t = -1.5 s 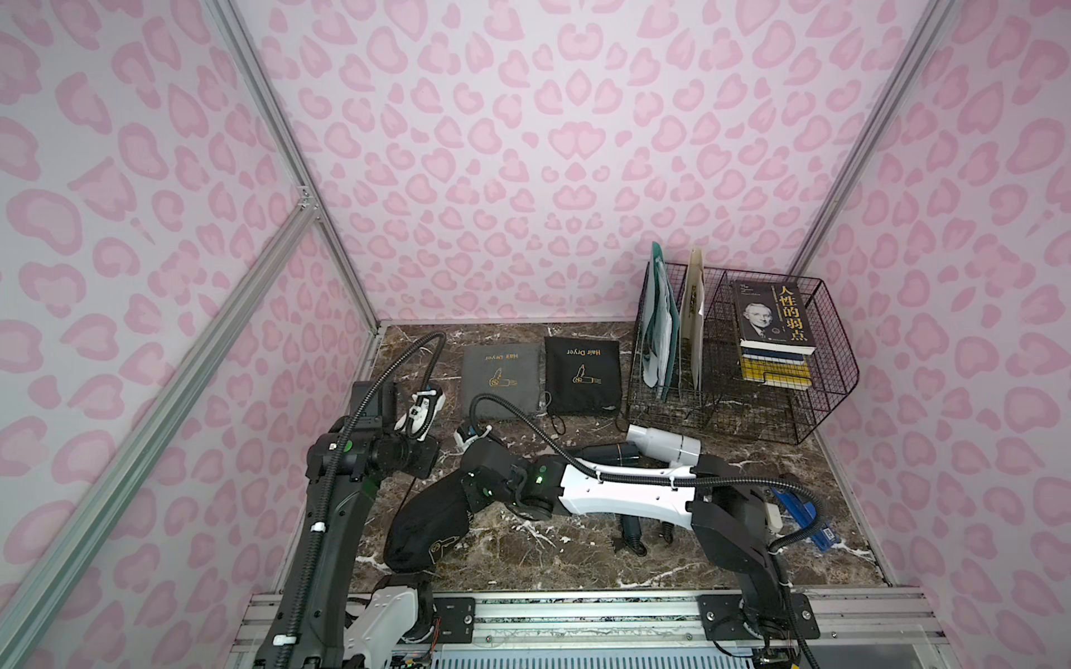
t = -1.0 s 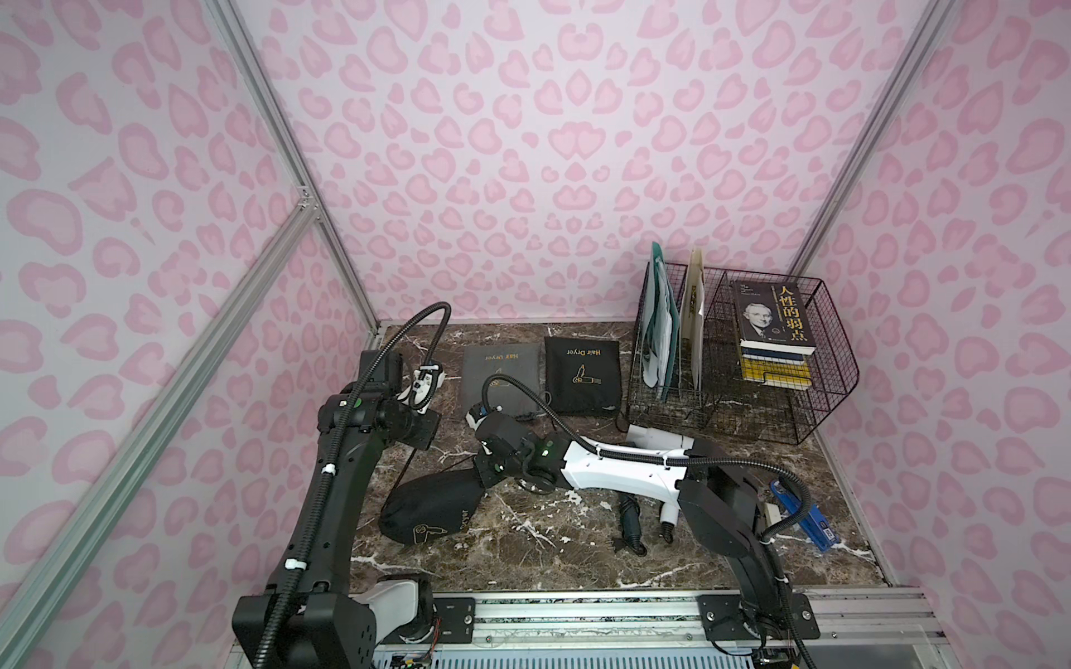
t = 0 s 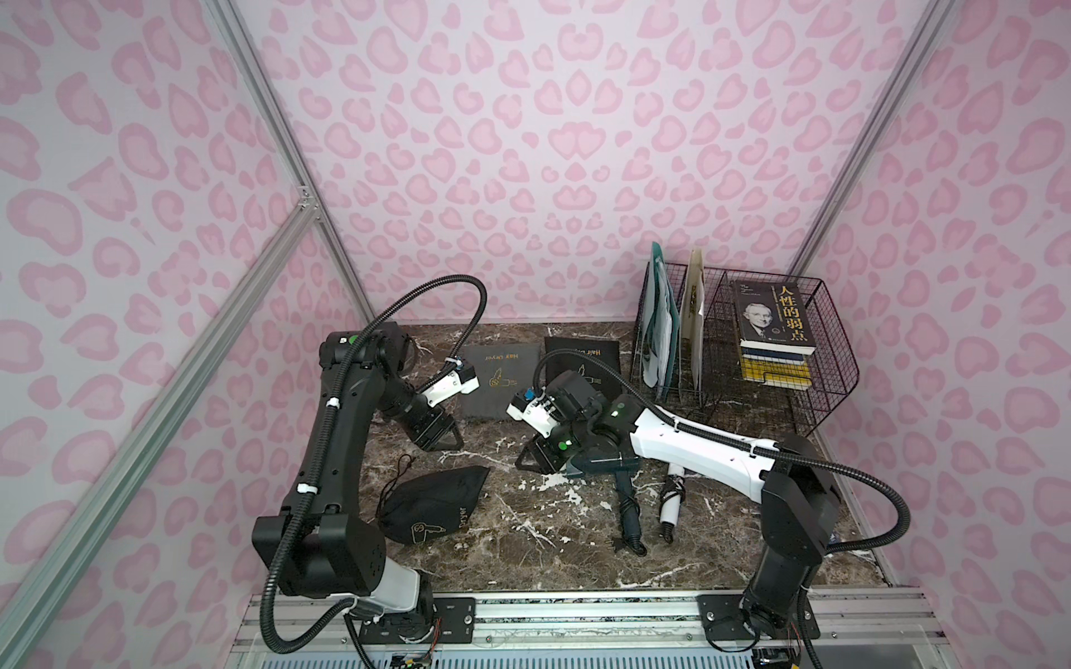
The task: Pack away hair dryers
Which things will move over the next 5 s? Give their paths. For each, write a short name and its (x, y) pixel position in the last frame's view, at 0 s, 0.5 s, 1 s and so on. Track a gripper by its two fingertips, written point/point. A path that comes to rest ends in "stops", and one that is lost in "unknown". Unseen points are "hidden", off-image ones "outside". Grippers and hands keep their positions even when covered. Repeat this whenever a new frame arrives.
teal hair dryer: (611, 482) (611, 482) (611, 482) (611, 482) (612, 480) (606, 464) (578, 435) (543, 425) (527, 434) (523, 435) (519, 436)
robot's left gripper: (447, 431)/(461, 447) (452, 401)/(479, 413) (465, 410)/(491, 423) (466, 415)/(493, 428) (467, 419)/(493, 432) (464, 393)/(492, 408) (473, 375)/(505, 400) (483, 377)/(510, 410) (499, 396)/(517, 435) (504, 404)/(519, 441) (511, 410)/(519, 440)
robot's right gripper: (518, 465)/(527, 457) (592, 471)/(615, 465) (618, 506)/(643, 505) (615, 512)/(640, 511) (623, 509)/(634, 508) (613, 494)/(627, 491) (589, 450)/(604, 443) (561, 441)/(577, 431) (555, 448)/(571, 437) (550, 450)/(567, 438) (546, 452)/(563, 440)

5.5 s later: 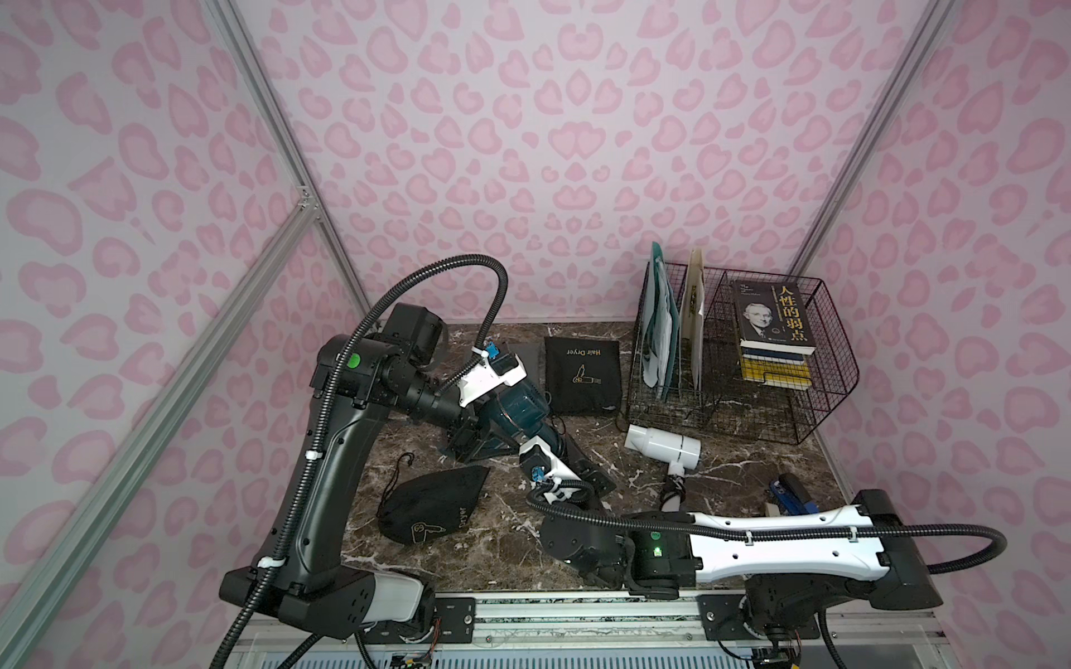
robot's left gripper: (509, 414)/(518, 449) (510, 415)/(518, 445) (507, 404)/(516, 435) (512, 415)/(520, 447) (525, 423)/(530, 455) (526, 421)/(531, 453) (520, 441)/(530, 465) (519, 441)/(533, 461) (529, 431)/(543, 448) (537, 418)/(550, 433) (534, 416)/(546, 430)
robot's right gripper: (548, 449)/(564, 438) (546, 449)/(562, 438) (538, 455)/(562, 433) (584, 461)/(596, 439) (582, 487)/(587, 465) (579, 489)/(581, 474) (576, 497)/(577, 485) (553, 504)/(556, 495) (544, 487)/(547, 480) (527, 460)/(530, 453) (547, 434)/(553, 423)

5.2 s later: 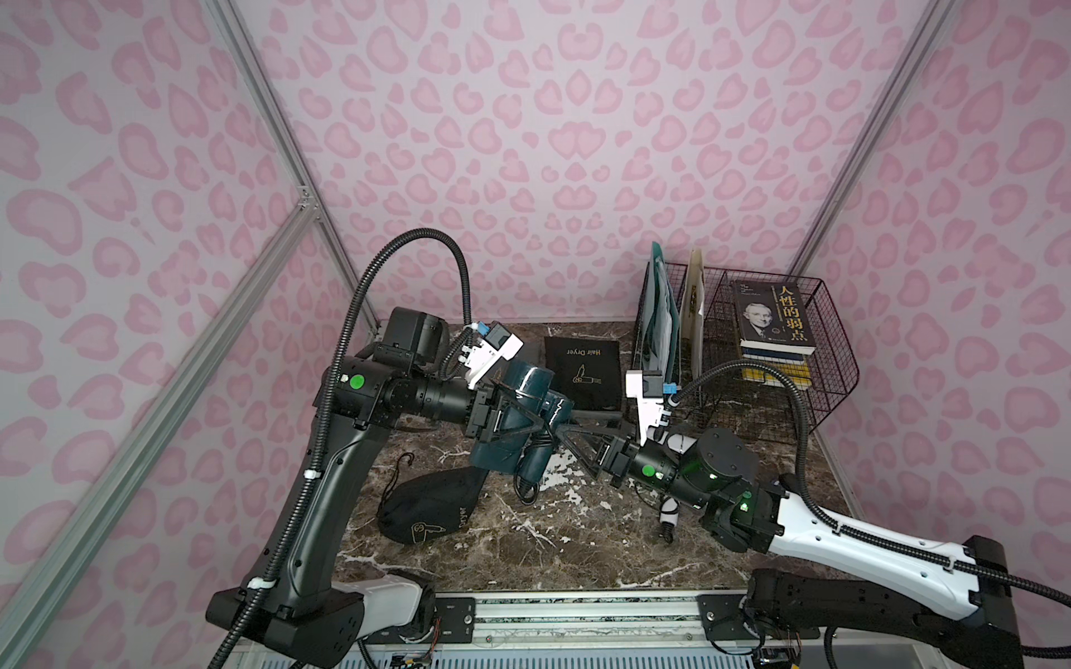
teal hair dryer: (520, 423) (517, 418) (519, 421) (519, 421) (518, 421) (522, 419) (551, 411) (603, 404) (638, 412) (651, 413) (653, 413)
robot's left gripper: (529, 411)/(541, 423) (527, 405)/(539, 416) (529, 410)/(540, 420) (529, 410)/(540, 420) (530, 408)/(540, 418) (529, 408)/(540, 418) (521, 394)/(540, 414) (480, 393)/(509, 418) (515, 396)/(530, 417) (520, 399)/(532, 420) (524, 406)/(528, 415)
robot's right gripper: (557, 428)/(566, 415) (542, 445)/(552, 428) (532, 438)/(542, 423) (531, 435)/(535, 425) (529, 435)/(532, 425) (533, 435)/(535, 428) (546, 430)/(548, 425) (618, 410)/(625, 409) (640, 426)/(648, 426) (651, 427)/(658, 428) (652, 427)/(660, 428)

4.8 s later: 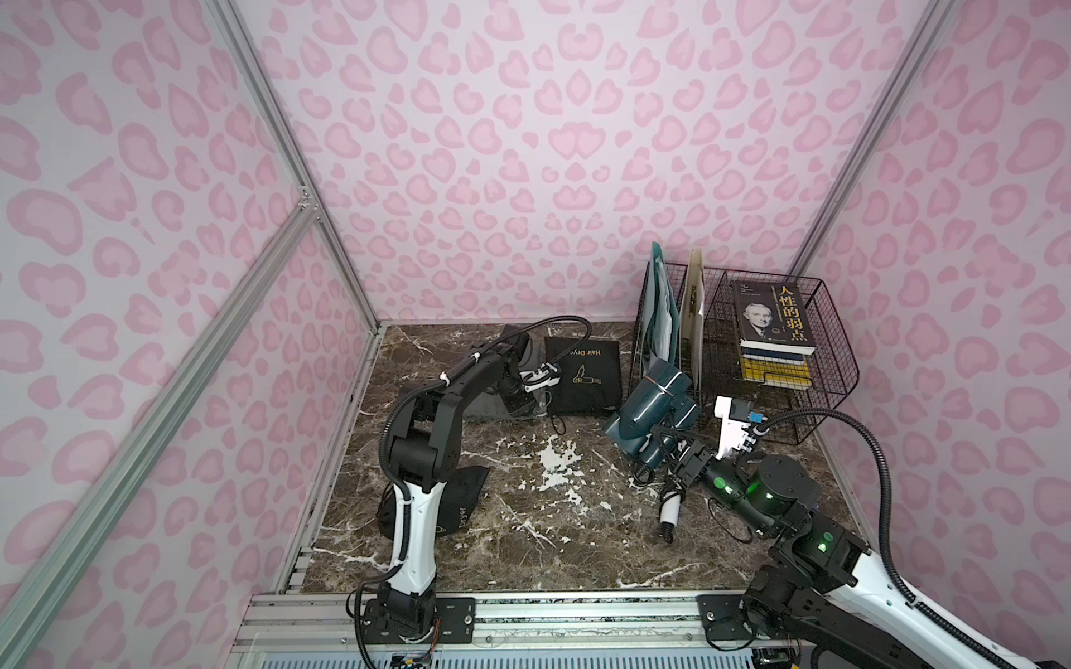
teal hair dryer: (653, 413) (648, 414) (616, 423) (569, 452) (554, 468) (547, 469) (549, 468) (551, 470) (545, 473) (560, 472) (558, 472)
grey drawstring pouch: (500, 380) (502, 383) (513, 405) (528, 427) (532, 428) (522, 414) (531, 406) (540, 412) (535, 403) (563, 400) (562, 401)
robot's left gripper: (523, 399)/(530, 414) (525, 407)/(526, 409) (532, 390)/(533, 391) (540, 390)/(541, 391) (537, 405)/(538, 406) (540, 410)/(541, 411) (542, 420)/(543, 421) (552, 439)/(554, 441) (559, 441)/(561, 443) (559, 455)/(560, 457) (558, 461)/(559, 463)
robot's right gripper: (653, 427)/(660, 428) (652, 425)/(659, 426) (626, 428)/(635, 428) (568, 466)/(581, 460) (548, 479)/(561, 473) (544, 477)/(560, 472) (537, 478)/(553, 471) (548, 478)/(563, 472) (544, 478)/(557, 473) (562, 473)/(573, 469) (561, 467)/(572, 464)

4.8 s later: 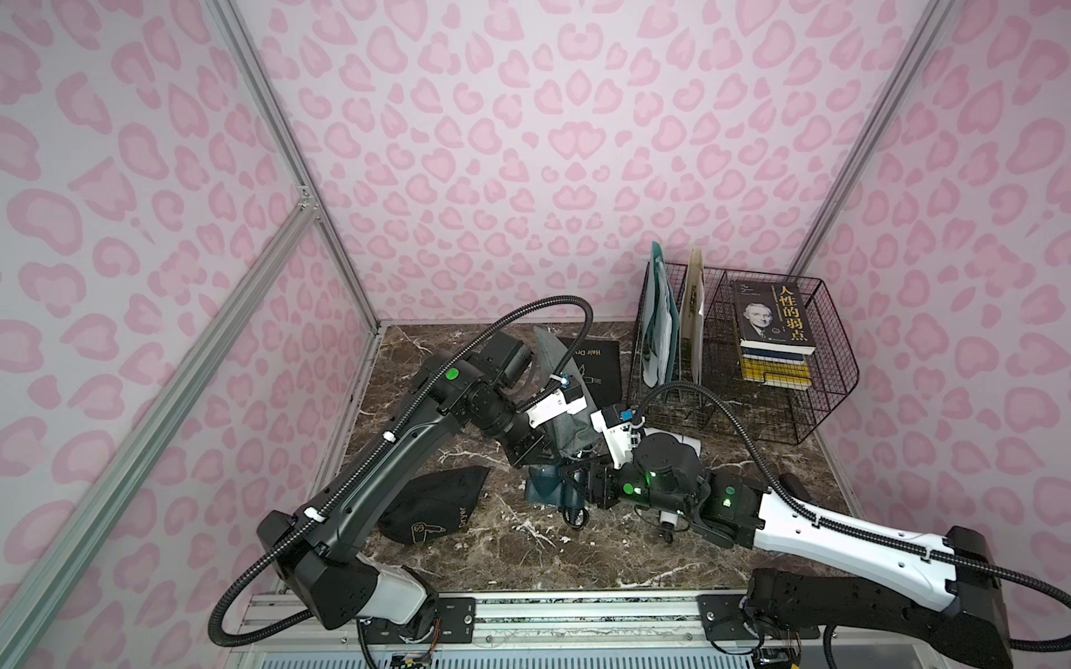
teal hair dryer: (559, 472) (556, 473) (557, 480) (559, 480) (552, 490) (547, 507) (554, 500) (556, 498) (557, 504) stops
grey drawstring pouch: (566, 400) (554, 403) (547, 413) (547, 435) (546, 445) (530, 458) (544, 433) (546, 438) (544, 455) (540, 470) (534, 475)
robot's left gripper: (558, 460)/(559, 461) (558, 461)/(559, 463) (554, 474)/(554, 476) (551, 485)/(551, 487) (557, 477)/(557, 478) (559, 471)/(560, 472) (556, 483)/(557, 484) (553, 492)/(554, 493) (553, 490)/(554, 491) stops
robot's right gripper: (560, 470)/(571, 466) (555, 475)/(566, 470) (558, 480)/(569, 475) (558, 479)/(568, 476) (551, 484)/(561, 481) (541, 505)/(552, 500) (550, 497)/(560, 492) (553, 495)/(562, 491) (553, 505)/(563, 502) (554, 508)/(564, 504) (544, 509)/(555, 504)

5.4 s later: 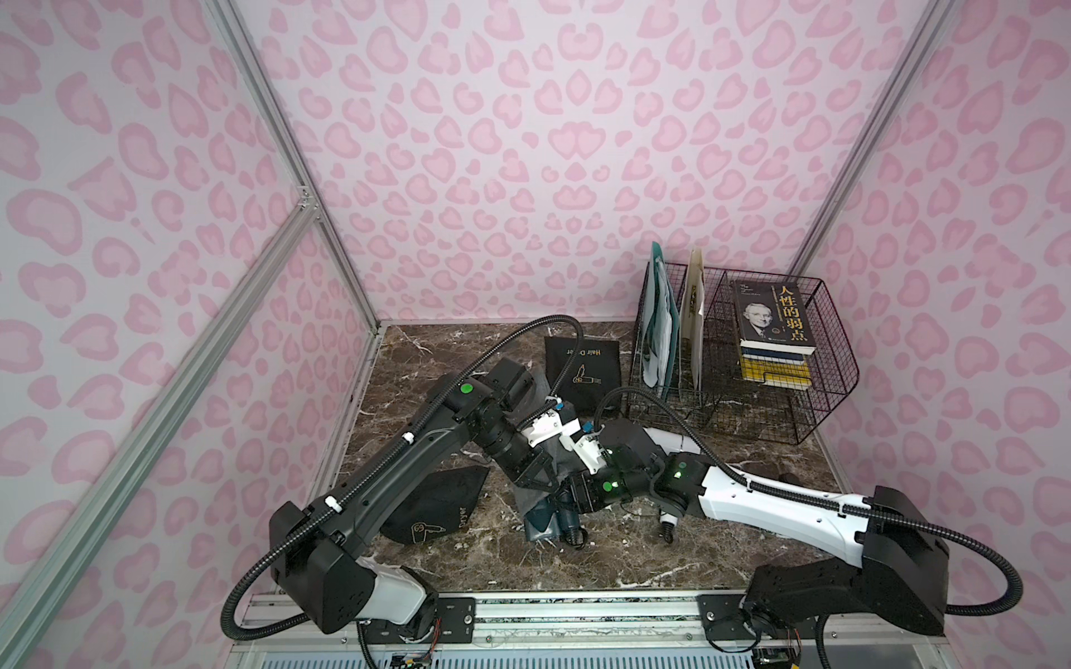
teal hair dryer: (554, 502) (560, 504) (565, 506) (566, 501) (564, 491) (562, 486) (560, 489) (559, 492) (559, 491) (557, 488) (549, 478)
grey drawstring pouch: (539, 460) (536, 464) (533, 468) (539, 464) (550, 454) (558, 449) stops
robot's left gripper: (556, 489)/(557, 490) (559, 486)/(560, 487) (560, 476)/(561, 477) (560, 466)/(561, 467) (560, 452)/(561, 453) (560, 445)/(561, 446) (560, 448)/(561, 449) (560, 451)/(561, 452) (562, 452)/(563, 453) (545, 441)/(546, 441) (534, 439)/(535, 439)
robot's right gripper: (550, 499)/(560, 495) (547, 495)/(557, 492) (546, 495)/(560, 491) (551, 488)/(570, 482) (566, 475)/(583, 468) (600, 474)/(616, 468) (598, 484)/(613, 478) (580, 483)/(595, 476) (572, 483)/(580, 477) (577, 478)/(577, 478) (573, 471)/(573, 471)

